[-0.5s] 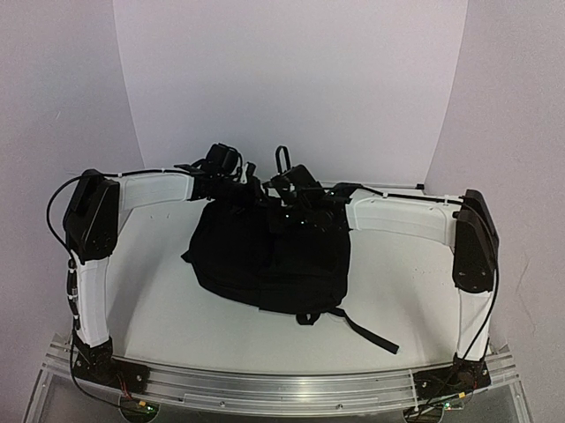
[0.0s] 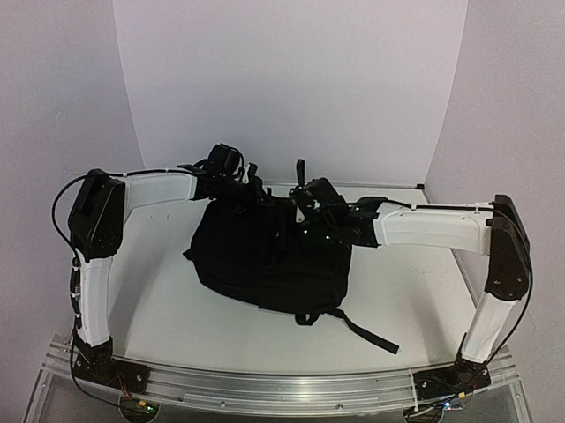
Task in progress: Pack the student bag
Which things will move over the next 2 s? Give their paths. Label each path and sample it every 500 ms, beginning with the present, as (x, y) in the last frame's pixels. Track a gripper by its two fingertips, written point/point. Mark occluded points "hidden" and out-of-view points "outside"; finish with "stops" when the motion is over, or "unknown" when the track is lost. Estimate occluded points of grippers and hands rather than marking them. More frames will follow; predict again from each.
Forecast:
robot's left gripper: (272, 205)/(273, 205) (272, 204)/(272, 204) (272, 205)/(273, 205) (234, 194)/(257, 183) (135, 211)/(157, 193)
robot's right gripper: (281, 241)/(281, 241) (277, 268)/(277, 268) (276, 272)/(276, 272) (270, 239)/(306, 241) (368, 207)/(398, 216)

